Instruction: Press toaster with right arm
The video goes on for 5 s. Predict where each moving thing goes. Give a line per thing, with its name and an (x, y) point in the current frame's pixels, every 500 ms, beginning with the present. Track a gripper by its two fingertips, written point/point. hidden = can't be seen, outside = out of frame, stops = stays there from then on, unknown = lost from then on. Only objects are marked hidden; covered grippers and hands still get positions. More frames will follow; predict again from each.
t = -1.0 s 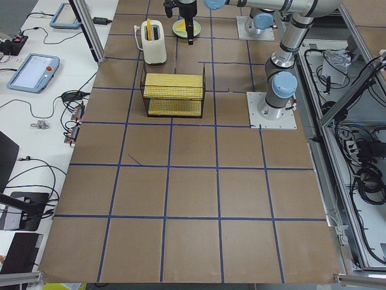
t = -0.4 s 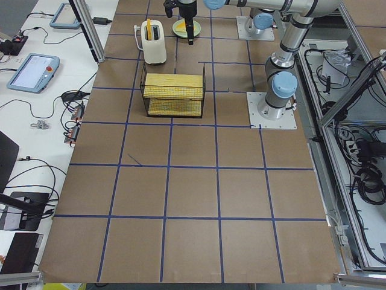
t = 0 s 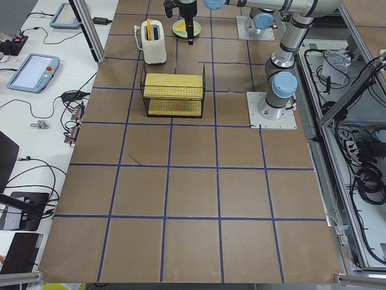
left gripper: outside outside outside outside outside (157, 7)/(158, 7) (154, 13)/(155, 13) (153, 17)/(154, 17) (150, 20)/(151, 20) (150, 22)/(151, 22) (150, 24)/(151, 24)

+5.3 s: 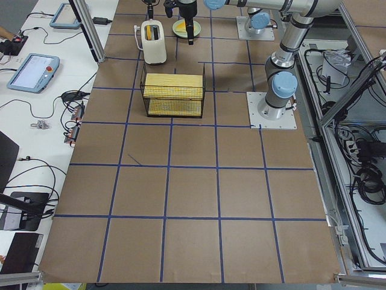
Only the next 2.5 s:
left gripper: (150, 25)/(151, 25) (150, 26)/(151, 26) (150, 19)/(151, 19) (150, 10)/(151, 10) (150, 4)/(151, 4) outside

